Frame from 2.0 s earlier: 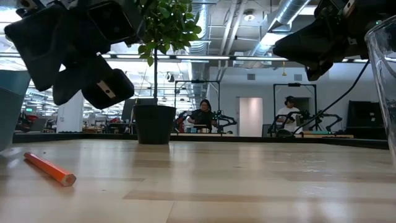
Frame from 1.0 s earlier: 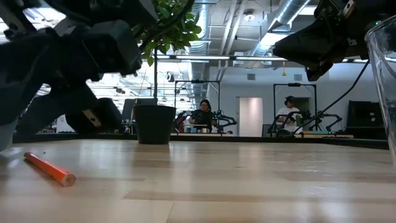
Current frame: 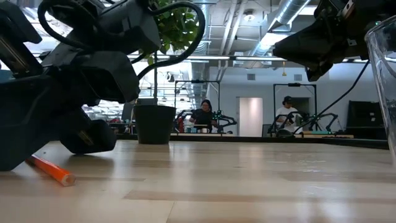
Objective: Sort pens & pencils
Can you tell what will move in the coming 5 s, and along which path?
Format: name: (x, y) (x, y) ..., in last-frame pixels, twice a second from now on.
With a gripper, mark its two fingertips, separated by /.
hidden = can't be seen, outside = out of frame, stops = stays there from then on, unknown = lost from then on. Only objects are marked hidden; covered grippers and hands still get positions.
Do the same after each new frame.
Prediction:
orange pencil: (49, 168) (88, 166) (119, 161) (147, 157) (168, 156) (176, 156) (176, 156) (176, 156) (176, 156) (177, 156) (184, 155)
robot's left gripper: outside (67, 164)/(67, 164) (114, 161)/(114, 161) (138, 157)/(138, 157) (162, 152)/(162, 152) (151, 148)/(151, 148) (162, 133)/(161, 133) (175, 131)/(167, 132) (185, 122)/(173, 123) (183, 146)/(175, 146) (197, 148)/(184, 148)
robot's right gripper: (275, 47)/(274, 53) (275, 47)/(274, 53) (276, 46)/(274, 53) (276, 46)/(274, 53) (276, 46)/(274, 53) (276, 46)/(274, 53) (276, 47)/(274, 54) (276, 49)/(274, 56) (277, 53)/(275, 59) (277, 57)/(275, 62) (278, 58)/(276, 64)

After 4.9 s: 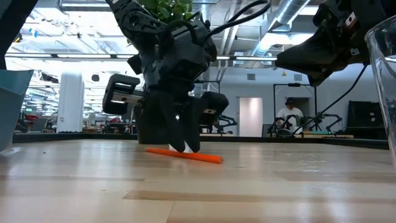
robot's left gripper: (194, 147)/(182, 147) (203, 156)/(189, 156) (216, 154)/(202, 153) (213, 159)/(200, 160) (211, 165)/(198, 167) (219, 175)/(206, 175) (216, 178)/(202, 179) (212, 179)/(208, 179) (216, 176)/(214, 176) (218, 172)/(217, 172) (220, 161)/(219, 161)
robot's right gripper: (278, 59)/(276, 64) (280, 61)/(278, 67) (284, 59)/(281, 65) (284, 58)/(281, 63) (284, 57)/(281, 63) (285, 56)/(282, 62) (291, 52)/(287, 59) (292, 52)/(288, 58) (292, 52)/(288, 58) (292, 51)/(288, 58) (292, 41)/(287, 49)

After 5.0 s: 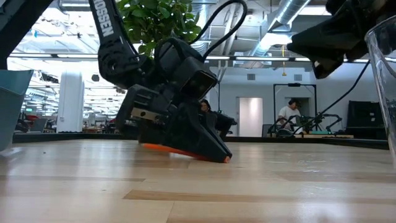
orange pencil: (186, 152) (185, 100) (184, 48) hidden hidden hidden hidden hidden hidden hidden hidden
robot's left gripper: (220, 161)/(219, 161) (215, 117)/(214, 117) (217, 46)/(217, 45) outside outside outside outside outside outside outside outside
robot's right gripper: (292, 41)/(287, 49) (305, 11)/(298, 20) (305, 11)/(298, 20) (315, 6)/(307, 16) (320, 5)/(311, 15) outside/(318, 9) outside outside stops

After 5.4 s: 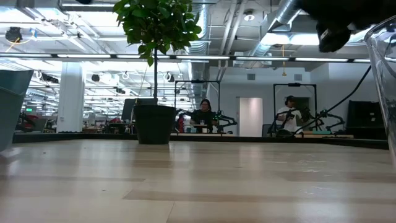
teal plastic container: (12, 108) (12, 108) (12, 108) (12, 108) (12, 108) (12, 108) (12, 108) (12, 108) (12, 101) (12, 91) (12, 81)
robot's left gripper: outside (144, 7)/(143, 5) outside outside outside outside outside (17, 29)/(6, 24) (35, 53)/(25, 50) (79, 25)/(74, 22) (100, 64)/(98, 62)
robot's right gripper: outside/(297, 4) (267, 21)/(266, 27) (281, 1)/(277, 9) outside (352, 0)/(338, 9) (353, 3)/(340, 11) (345, 14)/(333, 22) (346, 42)/(334, 48) (349, 59)/(337, 64) (338, 58)/(329, 63) (334, 58)/(325, 62)

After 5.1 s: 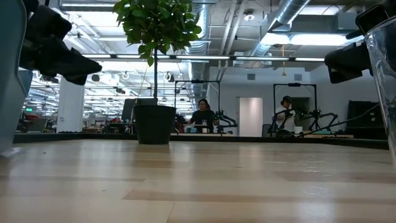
robot's left gripper: (100, 67)/(98, 66) (103, 75)/(100, 74) (106, 79)/(104, 77) (100, 76)/(98, 75) (101, 75)/(98, 73) (100, 77)/(97, 75) (101, 78)/(98, 76) (107, 84)/(106, 82) (107, 84)/(106, 82) (105, 82)/(104, 80) (104, 82)/(103, 79)
robot's right gripper: (334, 59)/(325, 63) (316, 76)/(312, 78) (310, 83)/(308, 83) (313, 88)/(310, 89) (313, 88)/(311, 89) (343, 81)/(333, 83) (349, 89)/(339, 92) (344, 67)/(333, 69) (340, 51)/(331, 53) (328, 59)/(321, 62) (337, 53)/(327, 56)

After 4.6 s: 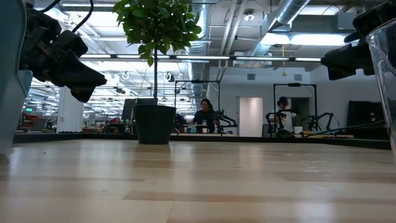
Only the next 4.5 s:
robot's left gripper: (105, 82)/(103, 80) (104, 82)/(103, 79) (107, 84)/(105, 82) (110, 88)/(109, 86) (110, 99)/(110, 98) (109, 103)/(109, 101) stops
robot's right gripper: (329, 60)/(321, 62) (335, 54)/(326, 57) (331, 55)/(323, 59) (331, 55)/(323, 59) (330, 66)/(322, 69) (330, 72)/(322, 75) stops

